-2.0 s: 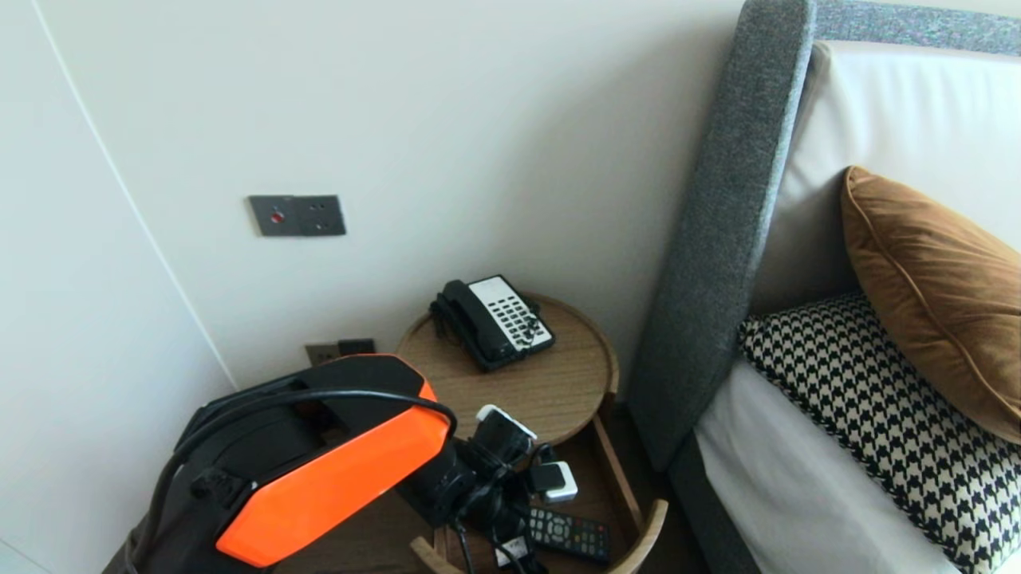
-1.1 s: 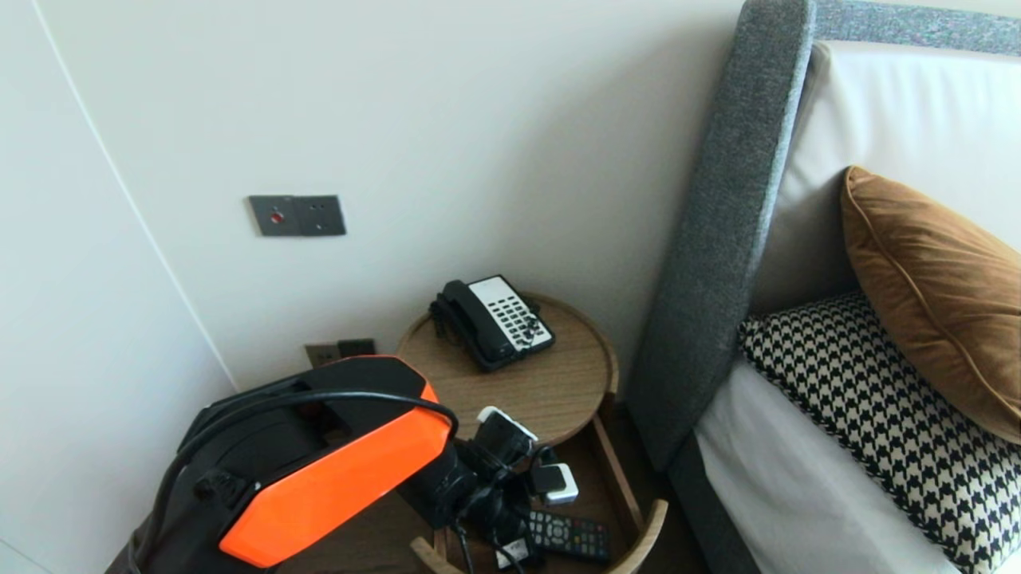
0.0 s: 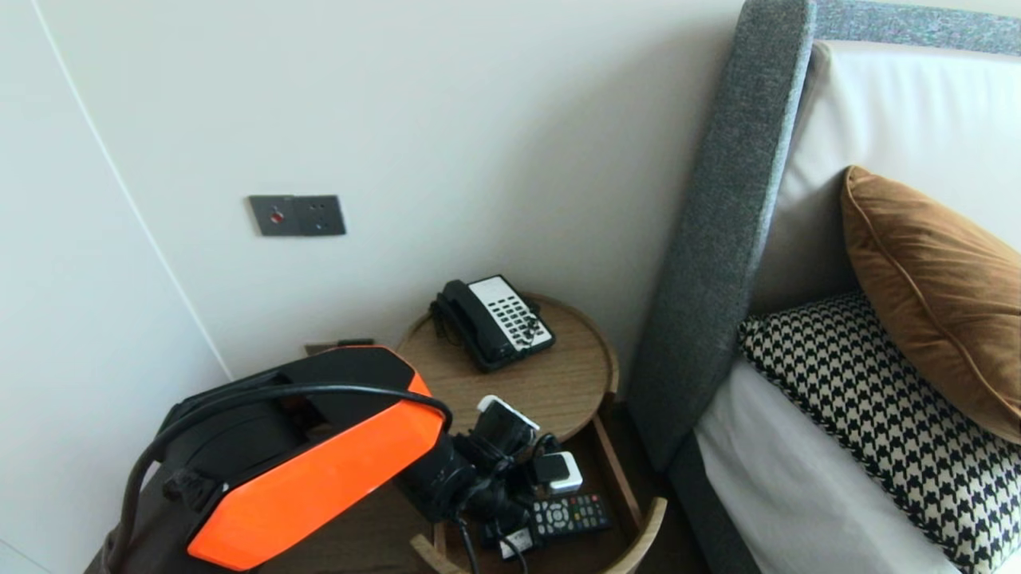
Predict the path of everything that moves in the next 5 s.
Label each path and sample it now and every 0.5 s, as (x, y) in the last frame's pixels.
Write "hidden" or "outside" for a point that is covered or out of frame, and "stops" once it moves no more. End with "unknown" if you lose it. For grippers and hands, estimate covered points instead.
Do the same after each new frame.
black remote control: (554, 518) (560, 508) (569, 496) (571, 472) (552, 428) (532, 409) (516, 404) (512, 407) stops
robot's left gripper: (539, 520) (544, 509) (548, 501) (552, 476) (538, 429) (514, 417) (507, 406) (507, 408) (507, 411) (508, 409) (506, 373)

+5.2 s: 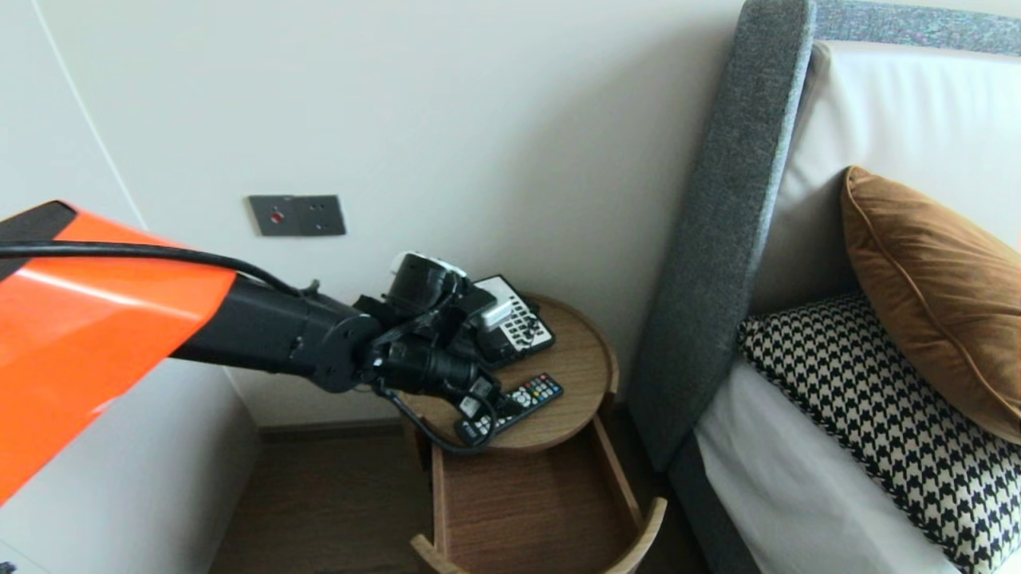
wooden drawer with curved front: (533, 520) (533, 520) (533, 520) (533, 520) (533, 518) (528, 501) (519, 467) (509, 434) stops
robot's left gripper: (491, 385) (441, 469) outside outside outside outside (497, 514) (495, 468) (489, 453) (435, 513) (312, 533)

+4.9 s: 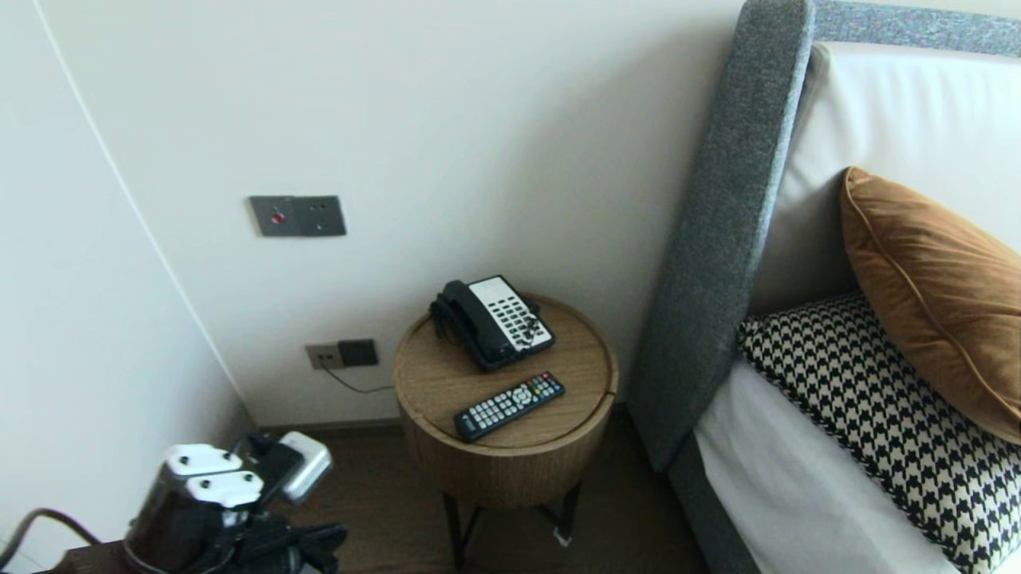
robot's left gripper: (332, 537) (159, 572) outside outside outside outside outside stops

